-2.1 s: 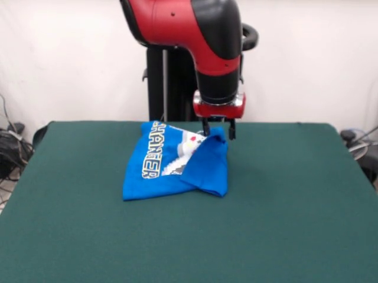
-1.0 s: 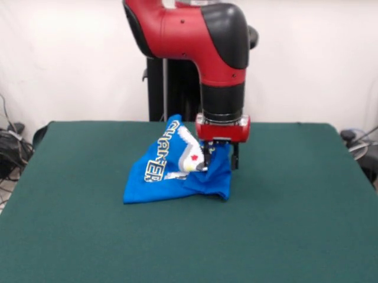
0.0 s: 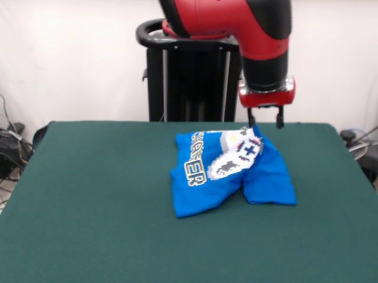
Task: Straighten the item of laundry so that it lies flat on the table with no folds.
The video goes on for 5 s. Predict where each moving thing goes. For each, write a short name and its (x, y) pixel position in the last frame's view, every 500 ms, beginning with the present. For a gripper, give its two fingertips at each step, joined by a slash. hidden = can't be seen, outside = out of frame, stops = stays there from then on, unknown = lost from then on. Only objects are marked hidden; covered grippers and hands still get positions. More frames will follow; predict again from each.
blue printed T-shirt: (230, 169) (239, 169) (239, 170) (239, 170) (239, 170) (239, 169) (243, 167) (244, 167) (240, 167) (221, 167) (191, 170)
gripper: (277, 126)/(258, 128) (297, 119)/(278, 121) (286, 128)/(268, 129) (246, 132)/(227, 129) (217, 151)/(198, 147) (199, 163)/(182, 159) (214, 158)/(197, 156) (215, 157)/(210, 156) (204, 151)/(204, 151) (159, 138)/(159, 138) (128, 140)/(128, 140)

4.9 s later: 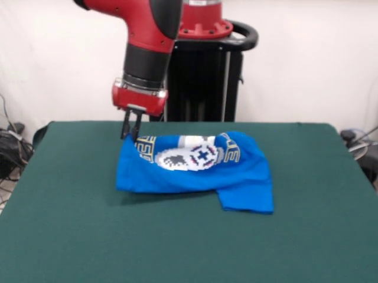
blue printed T-shirt: (199, 169) (173, 173) (154, 175) (151, 179) (150, 182) (146, 190) (144, 187) (142, 183) stops
gripper: (134, 139)/(134, 139) (103, 143)/(103, 143) (82, 147)/(82, 147) (77, 151)/(77, 151) (81, 159)/(81, 159) (78, 167)/(78, 167) (85, 154)/(85, 154) (98, 145)/(98, 145) (125, 129)/(107, 130) (155, 117)/(135, 116) (161, 150)/(140, 149)

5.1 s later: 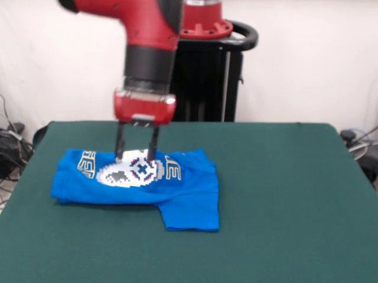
blue printed T-shirt: (141, 183) (141, 183) (142, 184) (137, 179) (138, 177) (128, 195) (128, 209) (128, 217) stops
gripper: (153, 157)/(132, 155) (117, 183)/(97, 182) (119, 197)/(100, 196) (111, 185)/(94, 184) (102, 166)/(102, 166) (104, 194)/(104, 194) (109, 228)/(109, 228) (108, 238)/(101, 238) (135, 224)/(111, 223) (156, 198)/(132, 196) (179, 177)/(158, 177)

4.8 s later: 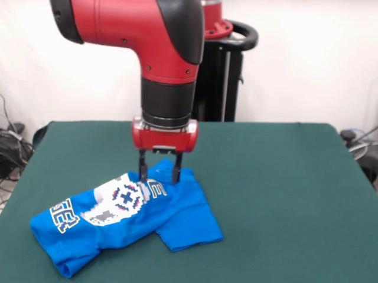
blue printed T-shirt: (128, 217) (128, 217) (128, 217) (128, 217) (128, 217) (128, 217) (128, 217) (128, 217) (128, 217) (128, 217) (133, 210)
gripper: (173, 182)/(151, 181) (190, 166)/(172, 167) (199, 159)/(181, 161) (198, 162)/(181, 163) (196, 164)/(179, 164) (184, 160)/(167, 159) (183, 159)/(166, 158) (175, 161)/(159, 160) (174, 166)/(160, 166) (171, 166)/(171, 166) (175, 162)/(175, 162)

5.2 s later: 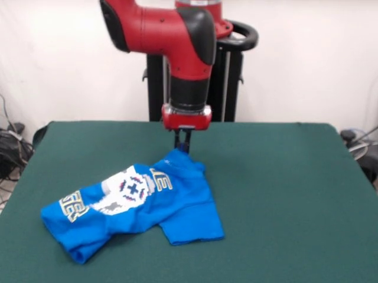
blue printed T-shirt: (136, 206) (166, 172) (192, 152) (204, 143) (188, 149) (173, 143) (147, 155) (131, 176) (153, 157) (201, 144) (230, 150)
gripper: (184, 152)/(184, 152) (204, 112)/(204, 112) (234, 95)/(234, 95) (224, 76)/(224, 76) (176, 77)/(176, 77) (156, 57)/(156, 57) (121, 70)/(121, 70) (93, 88)/(93, 88) (167, 61)/(167, 61) (257, 34)/(257, 34) (311, 59)/(311, 59)

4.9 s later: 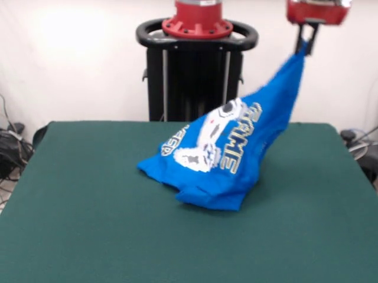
blue printed T-shirt: (228, 147) (237, 161) (237, 162) (236, 163) (233, 165) stops
gripper: (301, 50)/(301, 50) (326, 95)/(326, 95) (328, 108)/(328, 108) (326, 108)/(326, 108) (312, 115)/(312, 115) (296, 123)/(296, 123) (299, 124)/(290, 122) (303, 120)/(287, 118) (306, 112)/(290, 109) (300, 116)/(283, 113) (283, 123)/(266, 119)

